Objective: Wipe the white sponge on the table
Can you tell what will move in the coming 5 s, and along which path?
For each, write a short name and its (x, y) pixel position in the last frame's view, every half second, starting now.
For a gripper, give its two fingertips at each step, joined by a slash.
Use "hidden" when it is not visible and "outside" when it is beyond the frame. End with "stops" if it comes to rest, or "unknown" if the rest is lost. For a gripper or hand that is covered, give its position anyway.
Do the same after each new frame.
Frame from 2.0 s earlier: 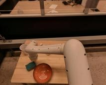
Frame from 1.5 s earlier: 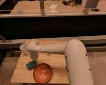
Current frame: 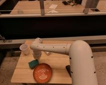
green-topped sponge: (34, 64) (34, 64) (34, 64) (35, 64) (35, 64) (36, 63) (37, 63) (38, 62) (39, 60) (39, 59) (40, 59)
robot's right gripper: (38, 60)/(37, 60) (38, 60)/(37, 59) (39, 60)/(37, 60) (39, 60)/(38, 60) (40, 60)/(39, 60) (41, 60)/(39, 60) (42, 60)/(41, 59) (43, 58)/(42, 58) (44, 57)/(43, 57) (44, 56)/(43, 56) (44, 56)/(43, 55)

